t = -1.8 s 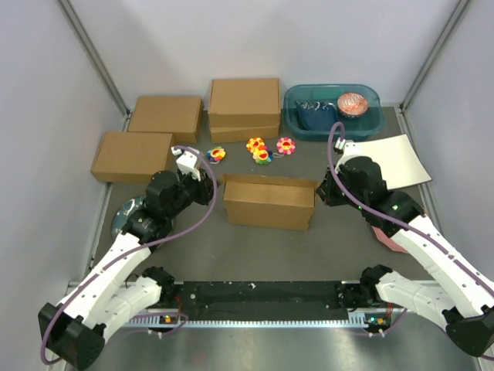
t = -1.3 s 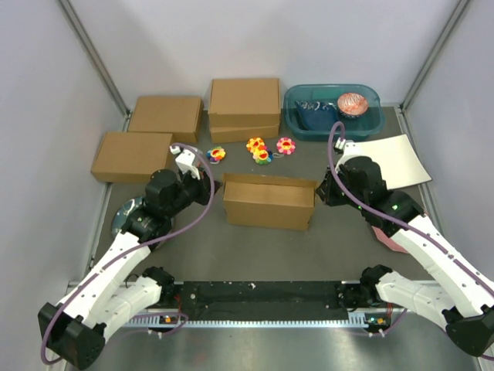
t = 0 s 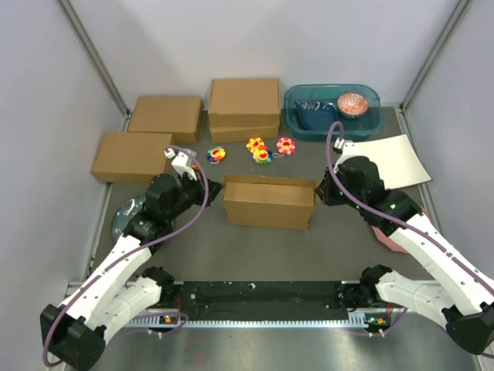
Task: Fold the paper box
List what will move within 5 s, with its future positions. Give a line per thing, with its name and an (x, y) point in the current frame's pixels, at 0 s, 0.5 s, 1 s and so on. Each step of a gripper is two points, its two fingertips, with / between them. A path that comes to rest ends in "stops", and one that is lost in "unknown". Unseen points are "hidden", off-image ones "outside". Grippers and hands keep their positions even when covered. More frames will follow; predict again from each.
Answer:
robot's right gripper: (316, 190)/(317, 190) (314, 192)/(317, 192) (317, 197)/(320, 197) (320, 198)/(322, 198) (318, 198)/(318, 198) (315, 195)/(315, 195) (315, 192)/(315, 192) (314, 193)/(314, 193) (315, 193)/(319, 194) (320, 186)/(327, 187) (321, 185)/(321, 185)

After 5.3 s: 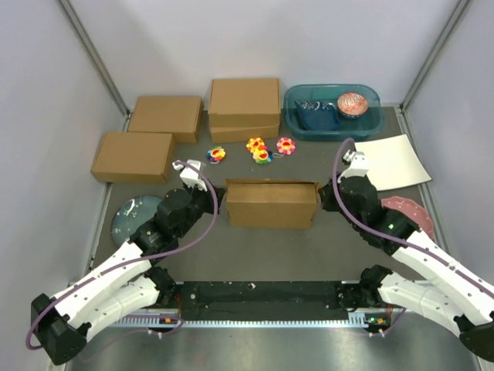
robot's left gripper: (225, 189)/(225, 189) (222, 194)/(225, 194) (216, 187)/(226, 189) (220, 184)/(228, 186) (221, 177)/(225, 177) (226, 179)/(226, 179) (225, 191)/(225, 191) stops

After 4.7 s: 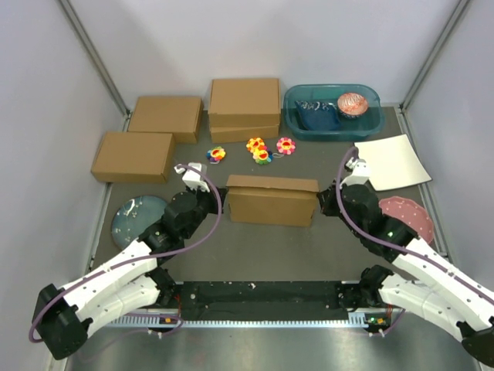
robot's left gripper: (226, 188)/(226, 188) (227, 188)/(227, 188) (227, 188)/(227, 188) (215, 194)/(225, 195) (210, 172)/(220, 173) (230, 181)/(231, 181) (230, 182)/(231, 182) (231, 180)/(232, 180) (223, 179)/(232, 179) (228, 179)/(230, 179) (218, 180)/(229, 180)
robot's right gripper: (319, 194)/(319, 194) (319, 192)/(326, 191) (316, 186)/(316, 186) (315, 189)/(315, 189) (315, 188)/(315, 188) (315, 188)/(315, 188) (318, 178)/(318, 178) (315, 189)/(315, 189) (304, 189)/(304, 189) (303, 188)/(303, 188) (305, 187)/(313, 187)

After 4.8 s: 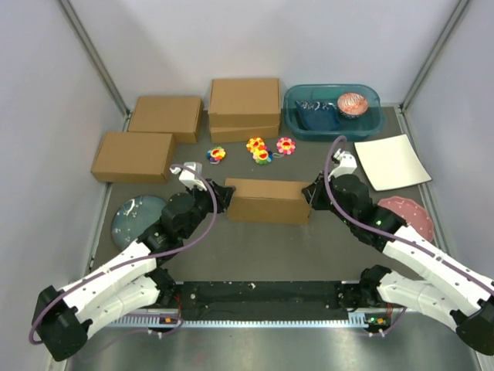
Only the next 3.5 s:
brown cardboard box: (268, 201) (268, 201) (270, 208) (273, 230) (274, 249) (270, 234) (266, 218) (264, 209)
robot's left gripper: (226, 186)/(233, 186) (214, 180)/(228, 179) (225, 200)/(226, 200) (209, 217)/(222, 219) (220, 243)/(236, 243) (225, 223)/(235, 222) (220, 198)/(234, 194) (209, 202)/(224, 196)
robot's right gripper: (303, 189)/(306, 189) (309, 189)/(319, 189) (311, 203)/(315, 203) (308, 221)/(324, 219) (303, 242)/(321, 243) (302, 224)/(307, 226) (295, 199)/(308, 202) (308, 194)/(327, 197)

